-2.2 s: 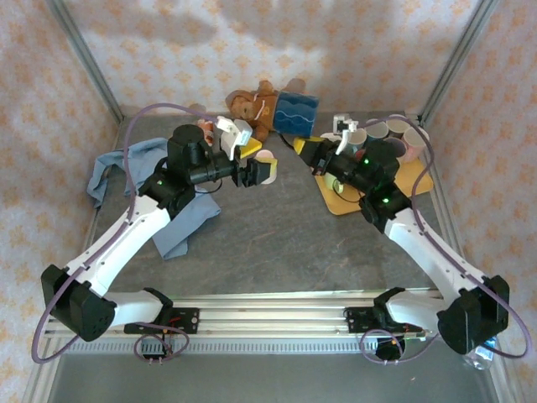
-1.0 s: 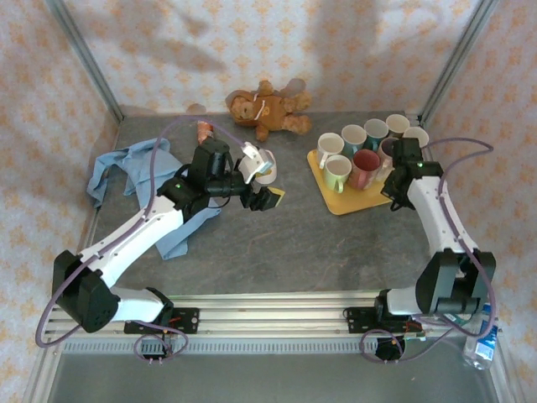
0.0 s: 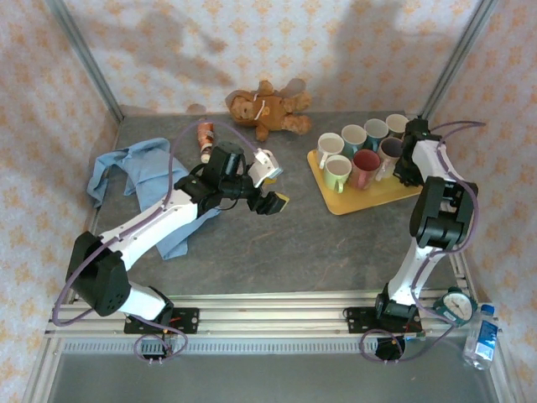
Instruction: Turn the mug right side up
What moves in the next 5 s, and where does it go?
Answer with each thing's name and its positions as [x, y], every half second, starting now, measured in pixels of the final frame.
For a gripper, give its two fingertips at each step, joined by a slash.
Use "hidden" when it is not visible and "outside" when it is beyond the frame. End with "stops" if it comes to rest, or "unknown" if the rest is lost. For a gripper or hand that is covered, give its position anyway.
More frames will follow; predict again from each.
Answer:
light pink mug: [265, 166] [265, 166] [265, 166] [265, 166] [266, 166] [268, 167] [270, 167] [275, 168] stops
robot's left gripper: [277, 180]/[287, 200] [276, 181]/[287, 201] [262, 173]/[280, 184] [245, 164]/[271, 169] [243, 158]/[268, 159] [256, 154]/[278, 154] [259, 165]/[279, 163] [267, 156]/[289, 158] [258, 142]/[278, 143] [269, 136]/[286, 135] [279, 148]/[294, 147]
robot's right gripper: [411, 181]/[413, 182] [407, 181]/[414, 184] [409, 170]/[419, 175] [366, 168]/[376, 172] [363, 167]/[373, 173] [362, 167]/[371, 173] [361, 167]/[371, 173] [361, 166]/[371, 172] [357, 167]/[367, 172] stops

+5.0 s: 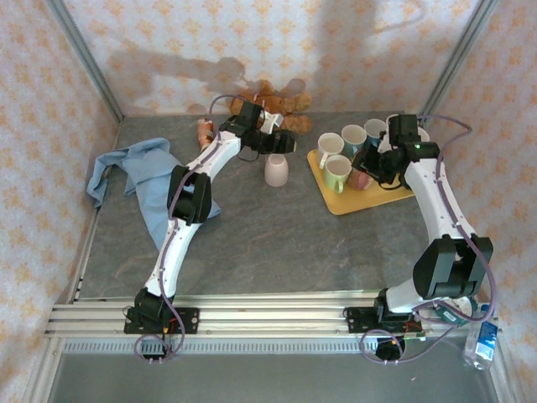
light pink mug: [276, 170] [272, 181] [271, 185] stops
robot's left gripper: [279, 149]/[294, 148] [268, 166]/[283, 166] [255, 180]/[272, 178] [242, 166]/[252, 183] [249, 166]/[247, 185] [251, 167]/[248, 182] [255, 171]/[252, 185] [262, 173]/[260, 184] [262, 178]/[260, 186] stops
robot's right gripper: [356, 166]/[366, 172] [356, 166]/[366, 172] [356, 165]/[366, 172] [352, 163]/[363, 169] [340, 166]/[350, 171] [338, 167]/[347, 173] [334, 169]/[342, 175] stops

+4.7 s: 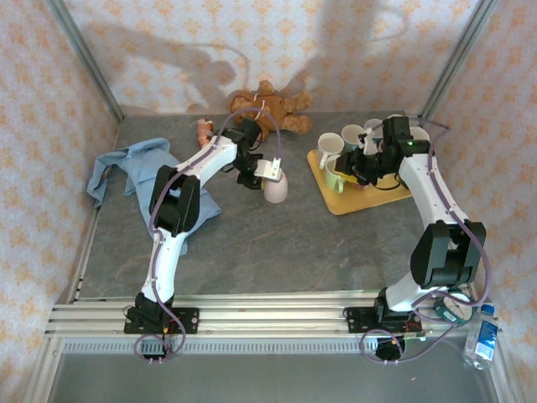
light pink mug: [274, 186] [275, 184] [276, 186] [274, 155] [271, 136] [272, 131] [274, 127] [276, 122] [276, 116] [273, 115] [271, 111]
robot's left gripper: [263, 179]/[261, 187] [263, 179]/[263, 183] [262, 184]/[262, 186] [261, 158]/[262, 161] [257, 144]/[258, 146] [256, 135]/[258, 137] [262, 138]/[263, 141] [263, 135]/[264, 138] [267, 129]/[268, 132] stops
robot's right gripper: [334, 170]/[342, 176] [334, 170]/[342, 175] [334, 173]/[342, 178] [327, 177]/[333, 180] [300, 173]/[304, 172] [279, 165]/[281, 161] [270, 158]/[272, 153] [271, 150]/[272, 145] [268, 144]/[269, 139] [272, 137]/[272, 133] [273, 133]/[273, 132]

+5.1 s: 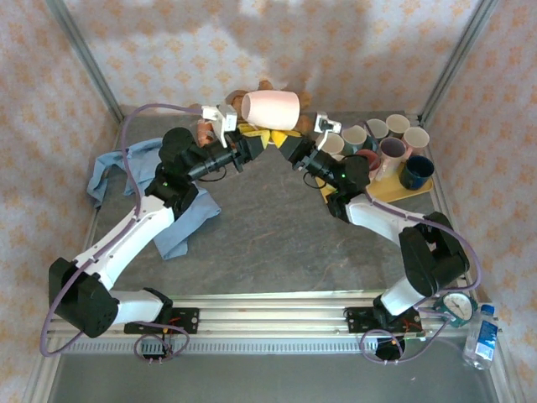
light pink mug: [271, 111] [291, 120] [324, 149] [350, 181] [355, 191] stops
robot's left gripper: [263, 127]/[267, 131] [251, 128]/[268, 144] [243, 143]/[266, 164] [241, 151]/[264, 173] [235, 163]/[259, 182] [233, 163]/[258, 180] [229, 165]/[255, 180] [212, 160]/[242, 172] [150, 191]/[181, 187] [158, 191]/[188, 187] [159, 189]/[188, 185]
robot's right gripper: [274, 133]/[274, 132] [291, 133]/[291, 133] [334, 162]/[336, 163] [359, 199]/[361, 199] [365, 210]/[368, 210] [359, 208]/[361, 208] [357, 204]/[359, 204] [353, 194]/[368, 196] [354, 166]/[379, 170] [358, 174]/[386, 179] [359, 176]/[386, 181]

